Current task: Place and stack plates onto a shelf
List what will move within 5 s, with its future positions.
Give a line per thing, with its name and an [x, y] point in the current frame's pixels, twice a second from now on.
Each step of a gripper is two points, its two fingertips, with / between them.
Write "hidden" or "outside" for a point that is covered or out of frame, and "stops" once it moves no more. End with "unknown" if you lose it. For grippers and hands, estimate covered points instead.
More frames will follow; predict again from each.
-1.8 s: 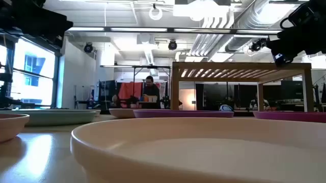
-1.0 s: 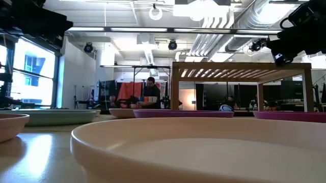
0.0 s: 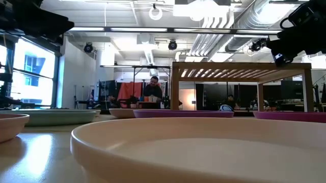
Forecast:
robot's left gripper: [73, 24]/[68, 20] [74, 24]/[69, 21] [74, 25]/[69, 19] [78, 21]/[75, 14] [80, 18]/[78, 11] outside outside [80, 6]/[81, 1] [82, 15]/[83, 11] stops
robot's right gripper: [277, 37]/[268, 44] [277, 37]/[268, 44] [277, 36]/[268, 44] [267, 33]/[261, 42] [264, 13]/[258, 23] outside outside [240, 4]/[243, 13] [250, 40]/[256, 46] [267, 74]/[274, 75] [281, 104]/[287, 101]

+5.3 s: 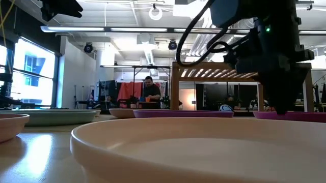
magenta plate: [295, 117] [295, 117] [297, 116] [301, 107] [286, 78] [270, 52] [252, 43] [233, 34] [222, 29] [241, 41] [258, 52]
robot's left gripper: [83, 16]/[83, 11] [83, 16]/[83, 11] [83, 16]/[84, 11] [83, 16]/[84, 11] [83, 16]/[84, 11] [83, 16]/[84, 11] [83, 16]/[84, 11] [84, 17]/[85, 13] [85, 19]/[87, 16] [85, 23]/[88, 20] [85, 25]/[87, 22]
robot's right gripper: [283, 115]/[289, 111] [292, 129]/[297, 123] [306, 128]/[306, 128] [303, 109]/[303, 109] [281, 67]/[281, 67] [237, 34]/[237, 34] [205, 24]/[205, 24] [203, 18]/[203, 18] [219, 22]/[219, 22] [244, 39]/[244, 39] [253, 50]/[253, 50]

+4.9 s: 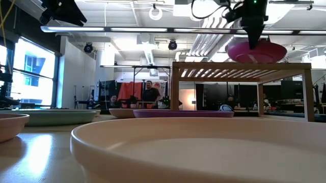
magenta plate: [257, 52] [261, 55] [260, 57] [261, 59] stops
robot's left gripper: [85, 25]/[87, 22] [85, 27]/[88, 24] [85, 27]/[88, 25] [85, 27]/[88, 25] [85, 27]/[88, 25] [85, 27]/[88, 25] [89, 30]/[91, 27] [102, 35]/[103, 31] [127, 42]/[127, 39] [139, 62]/[136, 61] [139, 88]/[133, 89]
robot's right gripper: [252, 49]/[252, 49] [255, 53]/[255, 53] [254, 57]/[254, 57] [252, 59]/[252, 59] [251, 59]/[251, 60] [244, 56]/[246, 56] [231, 35]/[233, 37] [227, 21]/[231, 26] [231, 6]/[236, 11] outside/[241, 3] outside/[241, 4]

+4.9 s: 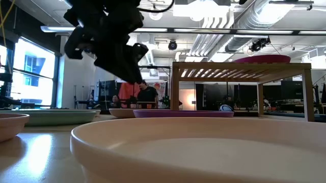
purple plate: [183, 115] [183, 115] [183, 115] [183, 115] [183, 115] [174, 115] [164, 105] [157, 78] [151, 51] [144, 25] [145, 22]
robot's left gripper: [140, 83]/[134, 83] [142, 100]/[135, 103] [142, 108]/[136, 110] [140, 109]/[134, 112] [140, 116]/[134, 119] [141, 116]/[135, 119] [133, 119]/[133, 119] [130, 102]/[130, 102] [125, 43]/[125, 43] outside [111, 2]/[110, 2]
robot's right gripper: outside/[240, 3] outside/[240, 4] [234, 0]/[240, 6] [234, 1]/[239, 7] outside/[239, 4] outside/[237, 4] outside/[237, 4] outside outside outside outside

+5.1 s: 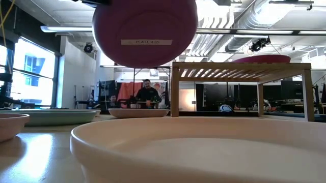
purple plate: [145, 23] [149, 19] [158, 20] [166, 21] [175, 26] [190, 31] [231, 35] [238, 11] [227, 28] [243, 39] [257, 48]
robot's left gripper: [111, 2]/[111, 2] outside outside outside [134, 8]/[129, 3] [135, 9]/outside [130, 0]/outside [133, 14]/[130, 6] [137, 25]/[137, 18] [139, 33]/[140, 28] [138, 39]/[140, 35]
robot's right gripper: outside outside outside outside outside outside [226, 0]/[226, 0] outside [216, 18]/[216, 18] [233, 37]/[233, 37] [242, 48]/[242, 48]

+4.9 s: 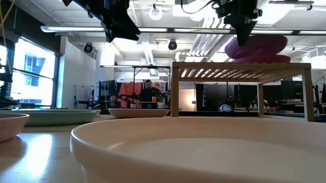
purple plate: [256, 47] [258, 50] [259, 53] [259, 55] [260, 57] stops
robot's left gripper: [139, 38]/[140, 34] [138, 42]/[140, 38] [137, 43]/[139, 40] [136, 44]/[138, 40] [135, 46]/[137, 42] [124, 56]/[126, 53] [123, 68]/[123, 67] [125, 93]/[124, 94] [127, 110]/[125, 111] [126, 114]/[125, 115] [124, 114]/[124, 114]
robot's right gripper: [241, 46]/[241, 46] [243, 51]/[243, 51] [241, 53]/[241, 53] [240, 53]/[242, 53] [237, 45]/[239, 45] [222, 24]/[225, 25] [219, 14]/[221, 16] [217, 13]/[219, 15] stops

